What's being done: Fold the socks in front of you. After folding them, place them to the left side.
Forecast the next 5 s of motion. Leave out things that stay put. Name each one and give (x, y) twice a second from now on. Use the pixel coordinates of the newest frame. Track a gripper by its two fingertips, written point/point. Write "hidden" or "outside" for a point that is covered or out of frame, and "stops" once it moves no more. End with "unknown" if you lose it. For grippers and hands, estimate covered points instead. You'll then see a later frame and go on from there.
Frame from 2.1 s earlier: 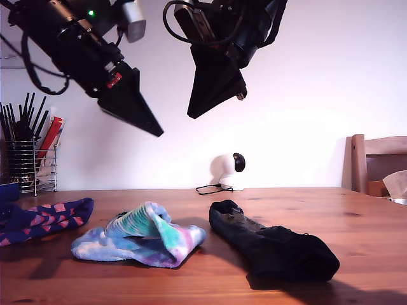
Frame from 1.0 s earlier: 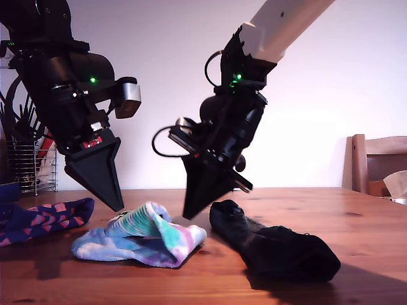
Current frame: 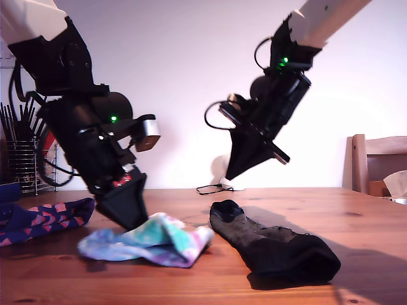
pastel tie-dye sock: (148, 241) (179, 234) (179, 229) (179, 229) (179, 229) (179, 229) (179, 229) (179, 229) (181, 229) (181, 227) (178, 227)
robot's left gripper: (151, 246)/(151, 246) (181, 234)/(181, 234) (181, 227)/(181, 227) (183, 208)/(184, 208) (176, 213)/(176, 213) (174, 215)/(174, 215) (175, 227)/(175, 227) (175, 227)/(176, 227) (179, 224)/(179, 224) (181, 222)/(182, 222) (162, 206)/(162, 206)
robot's right gripper: (228, 182)/(229, 183) (225, 181)/(226, 181) (221, 182)/(221, 182) (209, 191)/(216, 196) (202, 206)/(211, 212) (196, 206)/(209, 213) (200, 215)/(213, 221) (199, 221)/(205, 224) (197, 206)/(198, 207) (195, 199)/(196, 200) (186, 198)/(187, 200)

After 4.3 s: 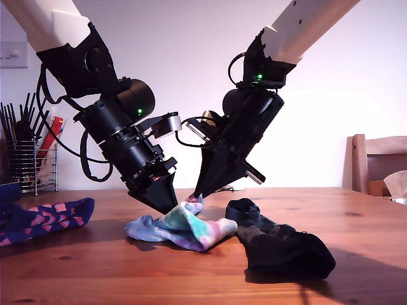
pastel tie-dye sock: (182, 227) (179, 227) (176, 227) (173, 227) (175, 224) (177, 222) (178, 220) (172, 223) (167, 225) (163, 227) (163, 227)
robot's left gripper: (183, 221)/(183, 221) (174, 214)/(174, 214) (155, 210)/(155, 210) (163, 215)/(163, 215) (177, 215)/(177, 215) (202, 217)/(202, 217) (166, 218)/(166, 218) (133, 195)/(133, 195) (97, 154)/(97, 154) (110, 147)/(110, 147) (116, 198)/(128, 193)
robot's right gripper: (195, 199)/(197, 200) (191, 198)/(192, 199) (185, 197)/(186, 198) (184, 193)/(185, 194) (183, 181)/(184, 182) (183, 172)/(184, 173) (179, 172)/(180, 173) (149, 171)/(150, 173) (110, 165)/(121, 173) (132, 173)/(143, 181) (156, 181)/(168, 189)

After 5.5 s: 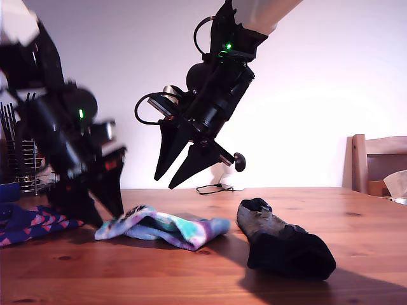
pastel tie-dye sock: (163, 227) (171, 228) (180, 229) (189, 227) (182, 223) (180, 226) (176, 227) (170, 226) (149, 226) (144, 226) (143, 227)
robot's left gripper: (105, 224)/(124, 217) (121, 223)/(135, 215) (139, 213)/(140, 212) (151, 204)/(151, 204) (142, 198)/(142, 198) (151, 193)/(157, 189) (176, 214)/(176, 214) (166, 231)/(166, 231) (133, 229)/(133, 229) (150, 220)/(150, 220) (150, 231)/(151, 231)
robot's right gripper: (156, 181)/(168, 189) (161, 184)/(173, 191) (183, 186)/(195, 193) (207, 190)/(220, 197) (220, 193)/(232, 199) (221, 192)/(232, 198) (220, 192)/(231, 198) (213, 190)/(223, 196) (204, 190)/(214, 195) stops

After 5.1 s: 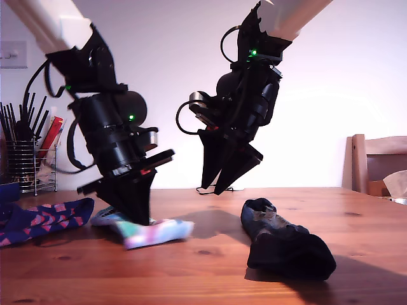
pastel tie-dye sock: (142, 227) (62, 229) (56, 229) stops
navy sock with pink pattern: (41, 220) (24, 220) (20, 219) stops
robot's left gripper: (142, 233)/(143, 233) (73, 237)/(73, 237) (65, 235)/(65, 235) (93, 196)/(94, 196) (178, 178)/(179, 177) (221, 136)/(221, 136) (202, 125)/(202, 125) (203, 112)/(203, 112) (200, 117)/(200, 117) (192, 143)/(192, 143) (189, 121)/(189, 121)
robot's right gripper: (204, 190)/(215, 195) (205, 190)/(216, 195) (205, 190)/(216, 196) (206, 190)/(216, 196) (239, 189)/(242, 190) (203, 150)/(204, 150) (207, 138)/(207, 138) (207, 127)/(208, 127) (215, 137)/(216, 137) (234, 131)/(235, 131) (249, 114)/(249, 114)

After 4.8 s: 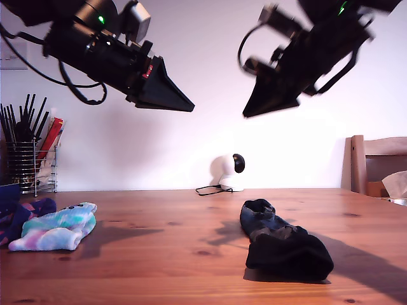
black and grey sock: (286, 244) (286, 244) (286, 244) (286, 244) (286, 244) (278, 246) (258, 248) (233, 254) (206, 263) (207, 263) (217, 234)
robot's left gripper: (192, 108)/(192, 108) (208, 115)/(208, 115) (250, 146)/(251, 146) (258, 192)/(268, 203) (265, 230)/(276, 248) (269, 245)/(281, 265) (250, 266)/(250, 268) (184, 276)/(184, 278) (183, 261)/(183, 262) (178, 273)/(177, 274) (169, 258)/(168, 259)
robot's right gripper: (243, 118)/(243, 118) (262, 124)/(263, 125) (289, 150)/(289, 150) (291, 148)/(292, 148) (289, 143)/(289, 143) (289, 143)/(289, 143) (287, 141)/(287, 142) (285, 169)/(285, 170) (240, 190)/(241, 190) (222, 229)/(223, 229) (216, 259)/(216, 260)

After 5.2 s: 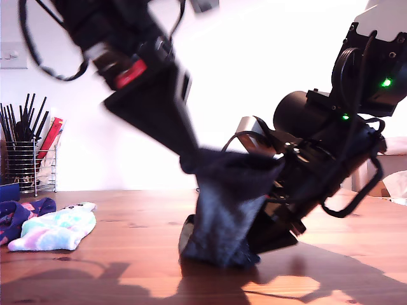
black and grey sock: (225, 207) (224, 210) (217, 207) (210, 205) (211, 210) (212, 211) (208, 203) (206, 200) (203, 200) (207, 202) (212, 207)
robot's left gripper: (203, 166)/(202, 167) (198, 161)/(198, 161) (200, 169)/(200, 170) (188, 166)/(188, 166) (191, 176)/(191, 176) (191, 176)/(191, 176) (190, 173)/(190, 173) (191, 162)/(192, 162) (187, 152)/(187, 152) (176, 153)/(178, 151) (191, 171)/(191, 171)
robot's right gripper: (217, 265)/(217, 265) (221, 278)/(222, 278) (241, 238)/(241, 238) (251, 194)/(263, 206) (226, 151)/(239, 163) (219, 160)/(233, 168) (224, 163)/(228, 165) (224, 162)/(225, 163) (227, 165)/(228, 165) (231, 168)/(232, 169) (232, 175)/(232, 176)

